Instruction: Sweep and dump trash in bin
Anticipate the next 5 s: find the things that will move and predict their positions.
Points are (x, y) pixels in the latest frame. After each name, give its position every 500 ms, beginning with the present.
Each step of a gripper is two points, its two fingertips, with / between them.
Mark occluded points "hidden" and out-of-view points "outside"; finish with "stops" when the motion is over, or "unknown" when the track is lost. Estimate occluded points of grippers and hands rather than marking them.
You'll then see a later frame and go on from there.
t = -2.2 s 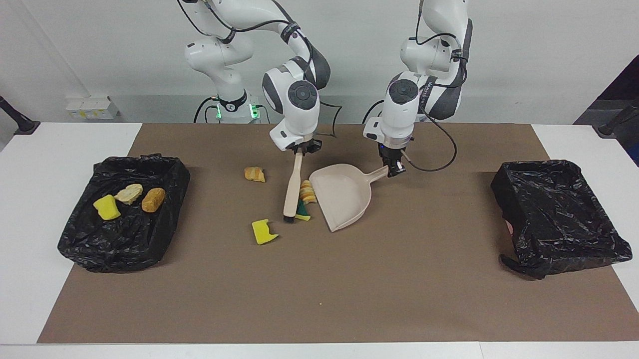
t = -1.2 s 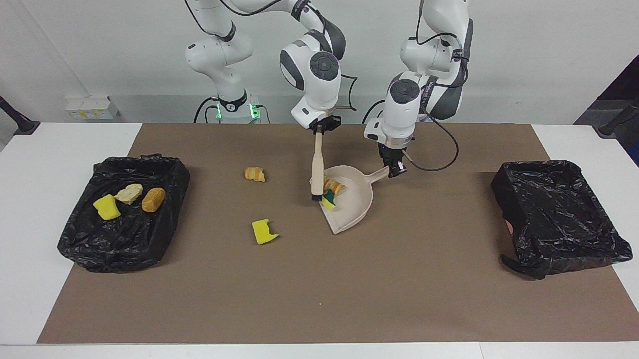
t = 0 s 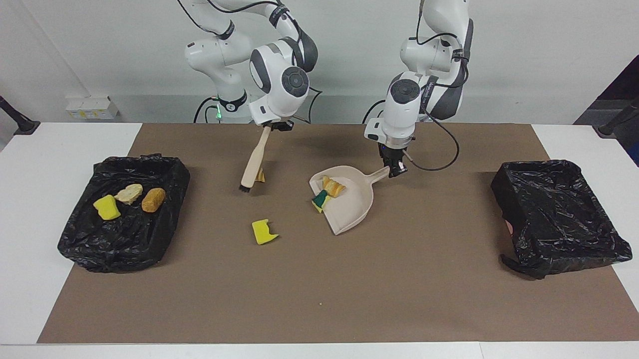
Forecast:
beige hand brush: (254, 162) (255, 160) (260, 163) (281, 177) (302, 187) (328, 185) (326, 186) (292, 199) (250, 214) (237, 220) (268, 218)
beige dustpan: (345, 196) (345, 196) (345, 196) (344, 196) (342, 195) (342, 195) (344, 202) (345, 211) stops
small croissant: (332, 186) (332, 186) (332, 186) (331, 187) (332, 185) (340, 183) (340, 189) (336, 198) stops
small croissant: (255, 175) (261, 176) (268, 177) (289, 188) (310, 197) (337, 199) (346, 205) (346, 214) stops
green and yellow sponge piece: (321, 200) (321, 200) (321, 200) (319, 201) (329, 200) (351, 201) (360, 207) (363, 214) stops
yellow sponge piece: (264, 231) (264, 231) (264, 231) (264, 231) (264, 231) (264, 231) (264, 231) (264, 231) (264, 231) (264, 231) (285, 227)
robot's right gripper: (265, 126)/(272, 129) (264, 117)/(270, 121) (276, 130)/(281, 133) (298, 150)/(304, 153) (312, 156)/(318, 158) (335, 150)/(342, 151) (325, 149)/(333, 149) (292, 163)/(300, 163) (236, 176)/(244, 176) (224, 181)/(232, 181) (253, 184)/(261, 183)

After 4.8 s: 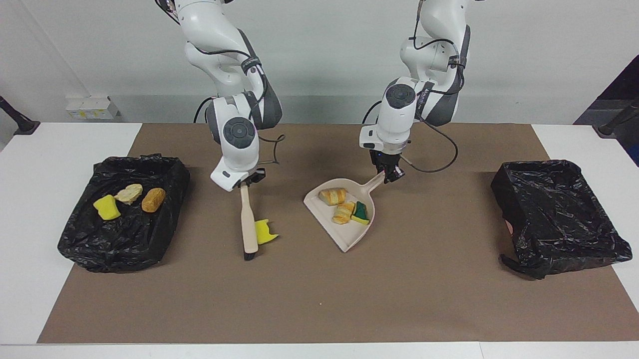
beige hand brush: (248, 222) (297, 212) (319, 204) (320, 204) (320, 199) (333, 179) (335, 171) (337, 163) stops
beige dustpan: (342, 210) (342, 210) (343, 210) (361, 218) (396, 229) (467, 218) (526, 201) (585, 185) (585, 181) (592, 175) (597, 175)
small croissant: (332, 195) (332, 195) (336, 196) (347, 204) (378, 216) (441, 206) (498, 192) (554, 178) (542, 181) (532, 184) (529, 185)
small croissant: (343, 212) (343, 212) (349, 209) (362, 217) (399, 228) (465, 217) (523, 202) (580, 188) (567, 191) (555, 195) (550, 196)
green and yellow sponge piece: (360, 212) (360, 212) (364, 212) (378, 218) (417, 227) (484, 214) (544, 198) (604, 183) (592, 193) (576, 208) (568, 218)
yellow sponge piece: (265, 231) (314, 221) (336, 216) (350, 225) (388, 239) (459, 230) (514, 215) (569, 200) (554, 202) (541, 205) (538, 205)
robot's left gripper: (380, 176)/(386, 183) (380, 176)/(386, 182) (381, 176)/(387, 182) (393, 181)/(400, 187) (419, 185)/(428, 190) (482, 167)/(492, 172) (555, 144)/(566, 148) (609, 129)/(622, 132) (618, 127)/(631, 132) (629, 118)/outside outside
robot's right gripper: (239, 185)/(246, 185) (282, 178)/(289, 176) (309, 169)/(316, 167) (306, 171)/(314, 169) (306, 165)/(314, 163) (325, 146)/(332, 145) (332, 128)/(339, 128) (331, 133)/(338, 133) stops

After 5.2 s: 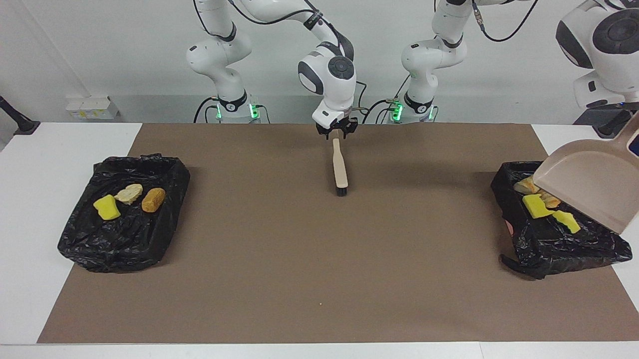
beige dustpan: (595, 178) (542, 213) (442, 231) (372, 249) (355, 250) (343, 249) stops
robot's left gripper: (638, 112)/outside (551, 147)/(566, 150) (436, 171)/(448, 172) (358, 197)/(369, 197) (337, 202)/(347, 202) (335, 201)/(345, 201) (329, 201)/(356, 201) (382, 196)/(413, 195) (440, 179)/(472, 179) (468, 159)/(502, 160) (477, 145)/(512, 145)
robot's right gripper: (328, 138)/(343, 137) (304, 144)/(329, 146) (259, 142)/(287, 145) (228, 139)/(259, 144) (201, 132)/(234, 138) (177, 130)/(210, 138) (170, 130)/(202, 138) (168, 127)/(200, 135) (166, 124)/(200, 130) stops

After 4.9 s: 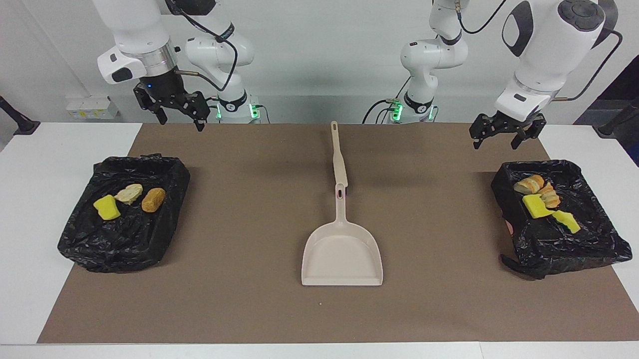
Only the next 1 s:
robot's left gripper: (478, 146)/(513, 146) (476, 135)/(510, 135) (478, 129)/(512, 130)

